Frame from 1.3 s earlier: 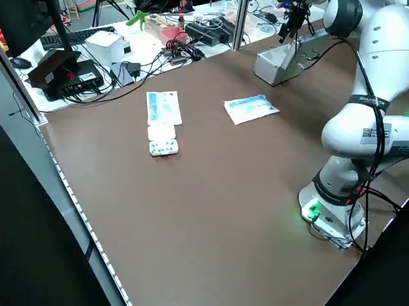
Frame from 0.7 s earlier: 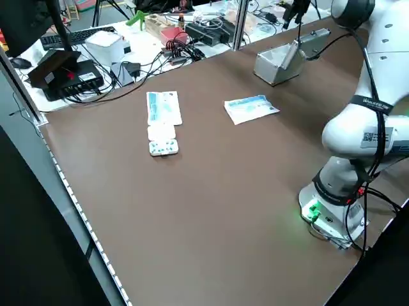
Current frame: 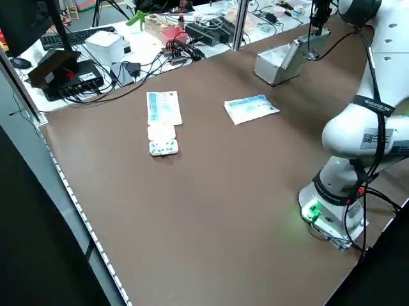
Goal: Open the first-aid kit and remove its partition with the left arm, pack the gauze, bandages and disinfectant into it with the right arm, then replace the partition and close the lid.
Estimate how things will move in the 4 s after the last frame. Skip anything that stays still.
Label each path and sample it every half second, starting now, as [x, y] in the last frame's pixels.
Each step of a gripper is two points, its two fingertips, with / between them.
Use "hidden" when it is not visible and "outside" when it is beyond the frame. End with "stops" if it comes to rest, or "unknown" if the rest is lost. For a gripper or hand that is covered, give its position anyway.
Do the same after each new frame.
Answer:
silver first-aid kit lid: [308, 46] [300, 47] [292, 49] [285, 50] stops
black robot gripper: [316, 35]/[320, 34] [307, 35]/[311, 33] [298, 35]/[301, 33] [289, 35]/[293, 32] outside outside outside outside outside

